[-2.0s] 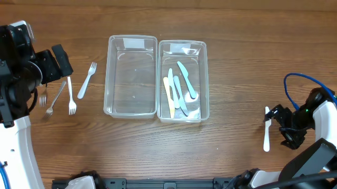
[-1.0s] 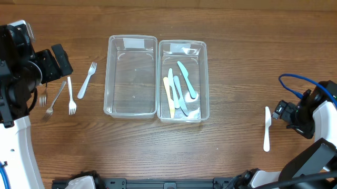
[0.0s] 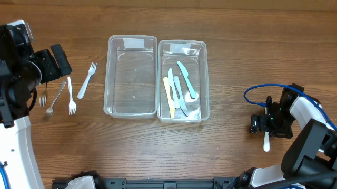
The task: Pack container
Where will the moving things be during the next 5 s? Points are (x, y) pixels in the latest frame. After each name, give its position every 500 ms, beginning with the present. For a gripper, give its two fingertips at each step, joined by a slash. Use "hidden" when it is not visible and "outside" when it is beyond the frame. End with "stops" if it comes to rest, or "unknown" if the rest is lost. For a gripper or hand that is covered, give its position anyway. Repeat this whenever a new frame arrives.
white plastic knife: (267, 129) (267, 129) (264, 129) (262, 128) (266, 115) stops
robot's right gripper: (250, 133)/(274, 136) (254, 133)/(270, 135) (259, 133)/(264, 134) (260, 133)/(262, 133) (265, 118)/(267, 119) (269, 88)/(280, 90) (264, 117)/(285, 126) (260, 121)/(282, 129) (258, 125)/(280, 133) (258, 126)/(277, 132) (264, 127)/(271, 129)

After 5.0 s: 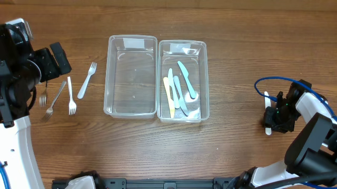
white plastic knife: (267, 113) (271, 114) (274, 103) (261, 72) (221, 57) (185, 80) (183, 87) stops
robot's left gripper: (28, 64)/(64, 53) (28, 64)/(64, 53) (28, 63)/(63, 52) (28, 63)/(63, 52) (29, 66)/(64, 55) (38, 68)/(73, 60) (40, 69)/(78, 65) (58, 61)/(89, 61) (76, 72)/(101, 75) (79, 81)/(102, 83) (86, 82)/(96, 83)
robot's right gripper: (264, 127)/(271, 129) (265, 127)/(269, 128) (265, 118)/(269, 119) (266, 85)/(270, 86) (204, 79)/(208, 78) (184, 94)/(192, 94) (179, 49)/(206, 45) (266, 42)/(295, 53) (262, 57)/(288, 70) stops

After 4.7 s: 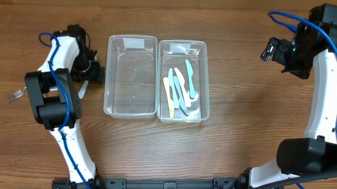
pale blue plastic fork: (87, 80) (89, 81) (88, 80) (88, 63) (108, 57) (131, 75) (138, 85) stops
robot's left gripper: (81, 81)/(101, 83) (87, 83)/(94, 83) (89, 83)/(90, 83) (76, 50)/(78, 50) (113, 57)/(115, 57) (125, 72)/(132, 73) (118, 70)/(127, 72) (32, 83)/(56, 74) (61, 101)/(81, 93) (66, 104)/(85, 97) (70, 101)/(78, 99)
robot's right gripper: (262, 57)/(287, 69) (262, 57)/(288, 69) (262, 57)/(288, 69) (265, 60)/(292, 72) (279, 68)/(308, 84) (267, 80)/(295, 95) stops

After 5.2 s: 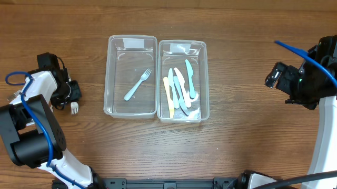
white plastic fork: (72, 96) (73, 96) (93, 78) (130, 67) (131, 77) (132, 88) stops
robot's left gripper: (72, 101)/(77, 99) (74, 100)/(75, 99) (71, 72)/(71, 72) (130, 67)/(130, 67) (133, 80)/(138, 81) (57, 55)/(86, 52) (40, 85)/(68, 80) (52, 92)/(77, 89) (55, 99)/(79, 96) (56, 102)/(70, 99) (62, 102)/(65, 101)

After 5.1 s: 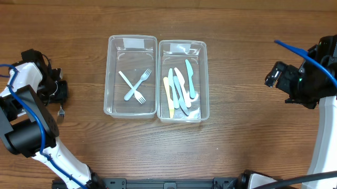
small metal fork: (62, 99) (62, 99) (61, 91) (87, 66) (128, 73) (132, 88) (129, 91) stops
robot's left gripper: (62, 102)/(64, 101) (63, 101)/(63, 101) (64, 100)/(64, 100) (89, 59)/(89, 59) (133, 70)/(133, 71) (125, 66)/(140, 70) (20, 50)/(54, 41) (26, 81)/(54, 73) (37, 96)/(62, 89) (42, 100)/(65, 93) (45, 98)/(61, 93)

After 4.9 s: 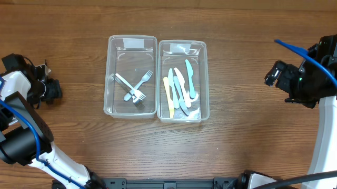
long metal fork: (45, 83) (45, 83) (45, 83) (45, 83) (51, 57) (134, 43) (140, 64) (134, 72) (131, 76) stops
robot's left gripper: (45, 98)/(61, 93) (44, 99)/(62, 95) (46, 99)/(58, 96) (50, 98)/(54, 97) (58, 73)/(63, 72) (126, 61)/(131, 64) (132, 79)/(136, 81) (119, 71)/(134, 78) (26, 61)/(64, 65) outside/(32, 67) (21, 77)/(45, 87)

